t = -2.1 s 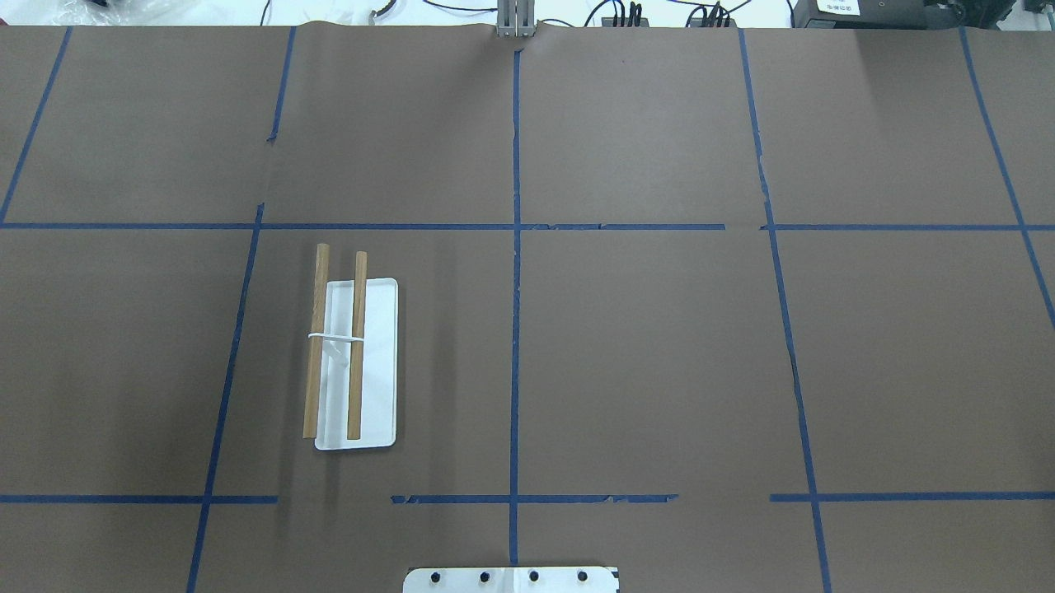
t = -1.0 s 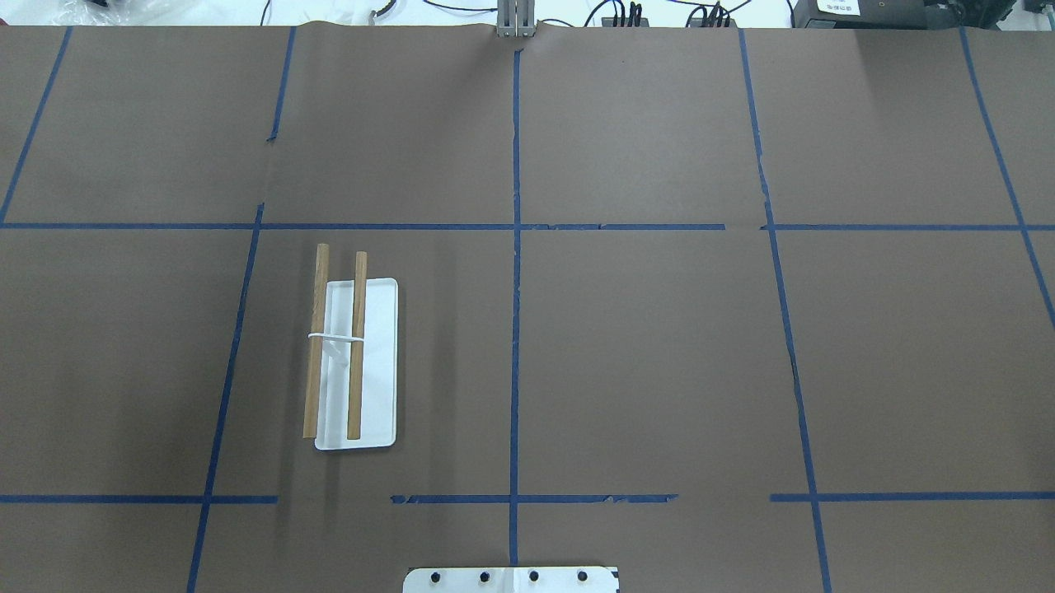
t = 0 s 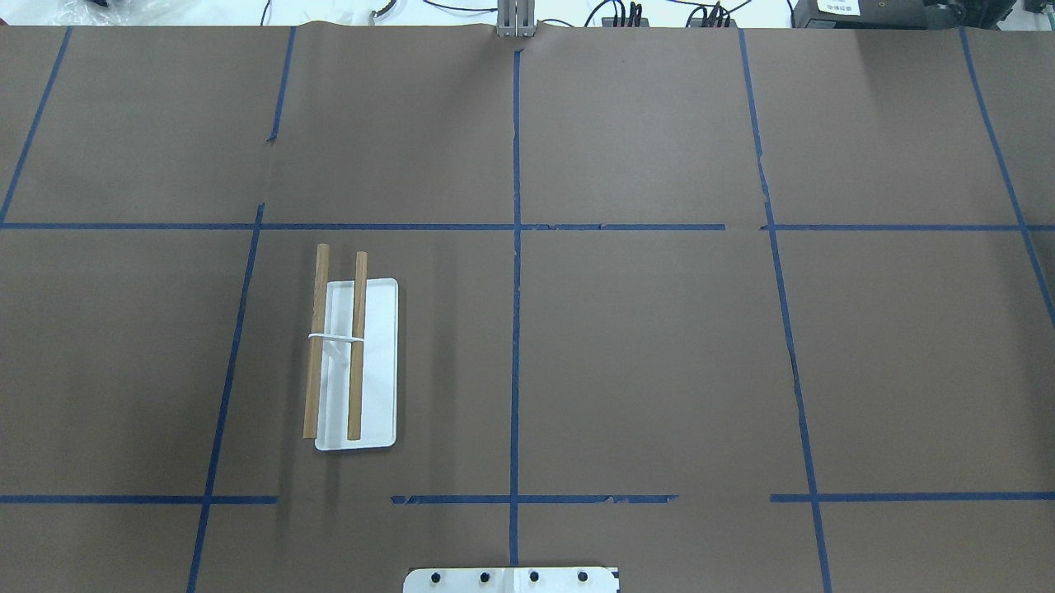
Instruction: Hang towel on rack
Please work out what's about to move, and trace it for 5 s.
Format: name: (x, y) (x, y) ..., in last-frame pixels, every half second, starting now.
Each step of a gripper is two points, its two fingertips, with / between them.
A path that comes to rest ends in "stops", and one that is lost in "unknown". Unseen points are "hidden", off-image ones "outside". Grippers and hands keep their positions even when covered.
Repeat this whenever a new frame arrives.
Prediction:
purple towel: hidden hidden (798, 85) (710, 123) (621, 161) (537, 198) (524, 202) stops
robot's left gripper: outside outside outside (35, 84)/(77, 60) (263, 130)/(299, 80) (404, 178)/(448, 123) (469, 186)/(512, 125) (487, 178)/(530, 114) (494, 184)/(535, 123) (506, 193)/(547, 136) (531, 174)/(536, 167)
robot's right gripper: outside (1020, 79)/(1024, 78) (824, 48)/(828, 48) (677, 84)/(681, 86) (600, 142)/(604, 144) (552, 177)/(557, 177) (539, 178)/(544, 179) stops

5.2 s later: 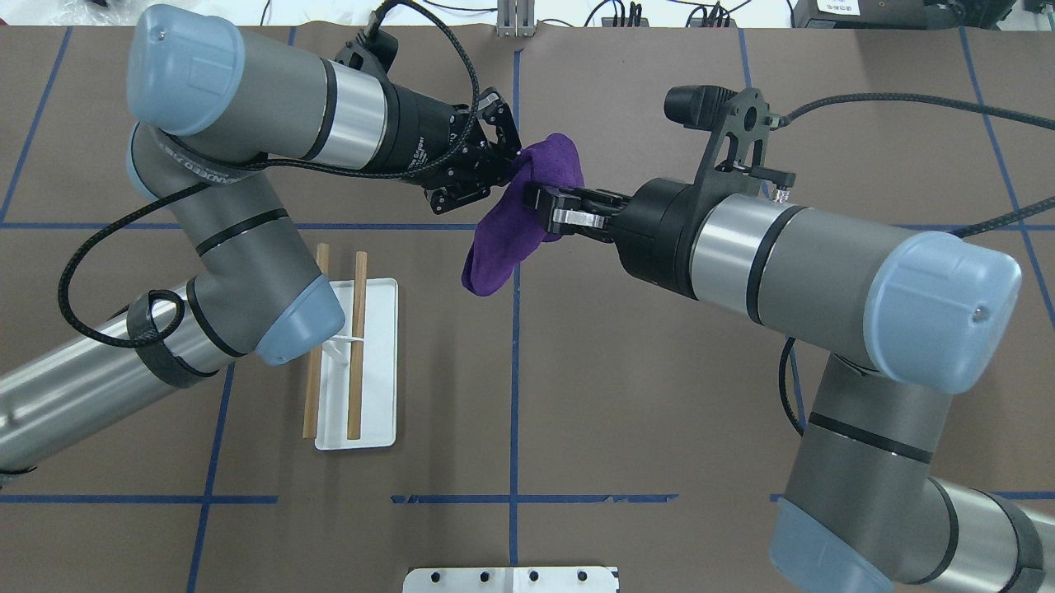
purple towel: (521, 212) (524, 220) (525, 222) (525, 224) (523, 223) (491, 244) (435, 300) (411, 329) (384, 332) (357, 335) (350, 336)
robot's left gripper: (532, 175)/(534, 173) (530, 168)/(531, 166) (525, 140)/(527, 138) (516, 85)/(517, 83) (517, 104)/(519, 102) (478, 149)/(480, 147) (410, 227)/(412, 226) (312, 256)/(314, 255) (219, 276)/(220, 275) (200, 294)/(208, 290) (166, 301)/(229, 283)
robot's right gripper: (533, 188)/(539, 188) (529, 215)/(573, 216) (626, 274)/(686, 269) (753, 261)/(809, 265) (899, 204)/(958, 215) (980, 226)/(1053, 222) (1030, 250)/outside (1037, 249)/outside (1030, 237)/outside (1053, 229)/outside outside

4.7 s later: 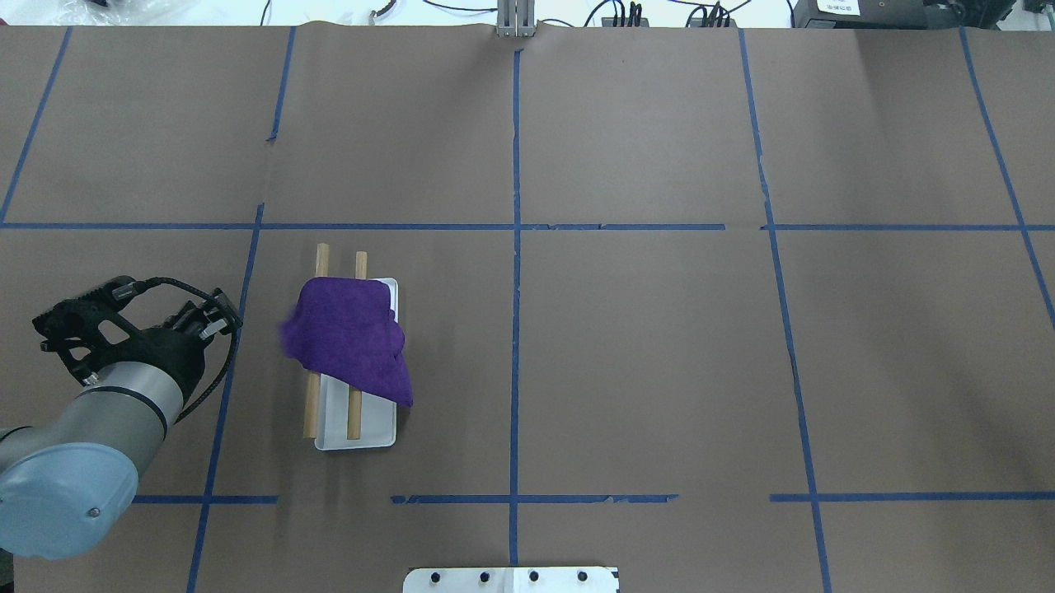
robot's left gripper: (192, 305)/(219, 293) (156, 292)/(230, 276) (94, 239)/(175, 244) outside/(48, 215) outside outside outside outside stops

